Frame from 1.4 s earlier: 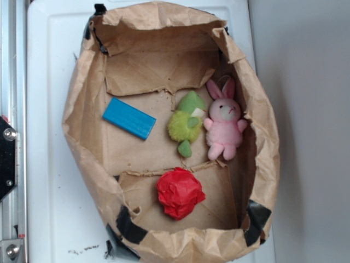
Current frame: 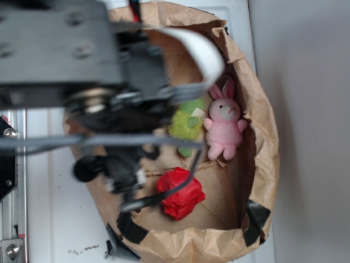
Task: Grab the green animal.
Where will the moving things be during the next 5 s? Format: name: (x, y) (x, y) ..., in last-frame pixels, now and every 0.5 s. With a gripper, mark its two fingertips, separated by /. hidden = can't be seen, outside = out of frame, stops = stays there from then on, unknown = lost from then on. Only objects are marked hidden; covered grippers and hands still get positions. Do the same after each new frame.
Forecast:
red crumpled paper ball: (179, 193) (179, 193) (179, 193) (179, 193) (179, 193) (179, 193) (179, 193) (179, 193) (177, 195) (172, 196) (166, 194)
black robot gripper: (131, 189)/(112, 112) (194, 164)/(155, 94) (212, 155)/(165, 88) (205, 148)/(165, 90) (217, 145)/(179, 90) (220, 148)/(184, 95) (208, 162)/(178, 107) (207, 163)/(182, 109) (201, 162)/(180, 112) (195, 160)/(177, 116) (191, 152)/(174, 116)

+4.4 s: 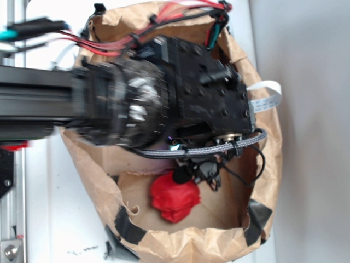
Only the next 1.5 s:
red crumpled paper ball: (174, 196) (166, 194) stops
black robot gripper: (195, 162)/(178, 115) (193, 152)/(175, 117) (185, 148)/(170, 112) (162, 151)/(150, 101)

